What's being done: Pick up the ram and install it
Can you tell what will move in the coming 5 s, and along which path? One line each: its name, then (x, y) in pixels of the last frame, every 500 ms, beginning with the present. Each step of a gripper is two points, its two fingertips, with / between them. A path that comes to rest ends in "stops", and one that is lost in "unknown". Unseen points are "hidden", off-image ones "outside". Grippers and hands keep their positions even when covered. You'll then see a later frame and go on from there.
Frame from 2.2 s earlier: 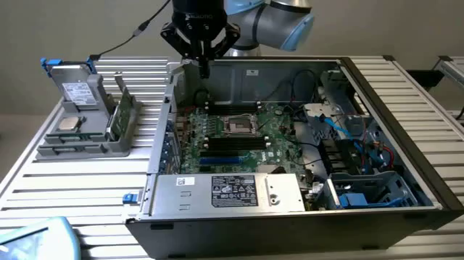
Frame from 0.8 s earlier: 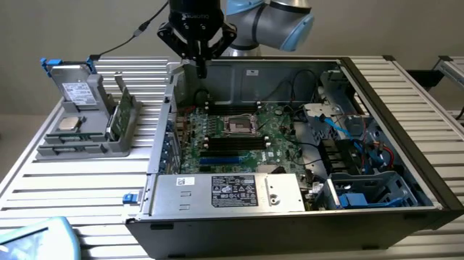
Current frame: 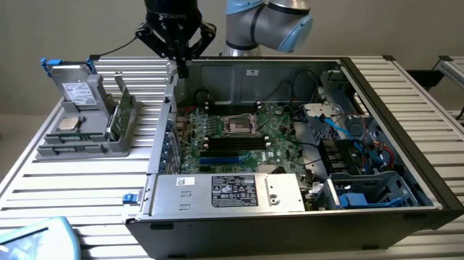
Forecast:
gripper: (186, 75)/(186, 75) (174, 75)/(174, 75) (162, 75)/(162, 75) (150, 75)/(149, 75) (137, 75)/(136, 75) (124, 75)/(123, 75) (110, 76)/(110, 76) (97, 76)/(96, 76) (83, 77)/(83, 77) (70, 78)/(69, 78) (61, 80)/(60, 80)

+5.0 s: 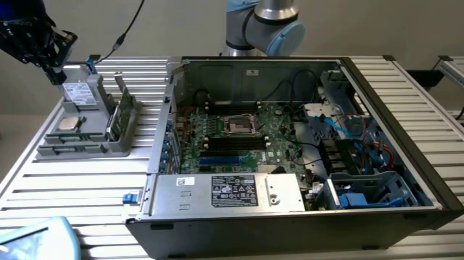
gripper: (61, 80)/(60, 80) (56, 82)/(55, 82) (51, 85)/(51, 85) (47, 87)/(47, 87) (45, 88)/(44, 88) (45, 88)/(44, 88) (45, 88)/(44, 88) (46, 90)/(45, 90) (48, 93)/(48, 93) (51, 97)/(50, 97) (53, 100)/(52, 100)

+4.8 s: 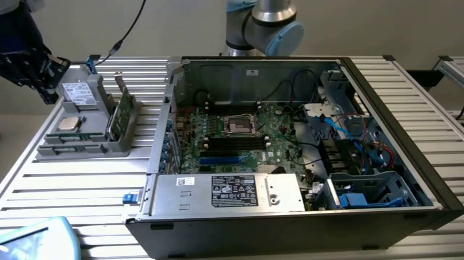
gripper: (52, 99)/(52, 99) (54, 102)/(54, 102) (56, 106)/(56, 106) (56, 106)/(56, 106) (56, 106)/(56, 106) (56, 106)/(55, 106) (55, 107)/(55, 107) stops

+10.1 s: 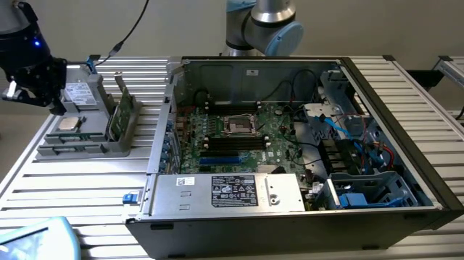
gripper: (59, 111)/(59, 112) (59, 111)/(59, 112) (59, 112)/(59, 112) (59, 112)/(59, 112) (59, 112)/(59, 112) (61, 109)/(58, 115) (62, 107)/(57, 116) (64, 110)/(58, 119) (65, 113)/(60, 122) (67, 116)/(62, 126) (65, 119)/(60, 129)

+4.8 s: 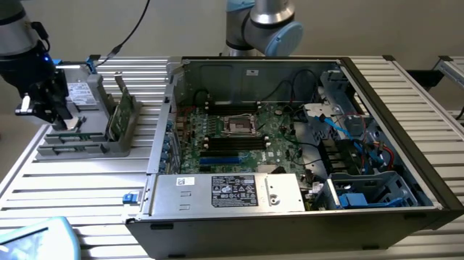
gripper: (66, 118)/(61, 128) (64, 121)/(59, 131) (65, 124)/(61, 133) (67, 127)/(63, 136) (69, 130)/(65, 139) (71, 132)/(67, 142) (73, 135)/(69, 144) (75, 138)/(70, 147) (76, 140)/(72, 150) stops

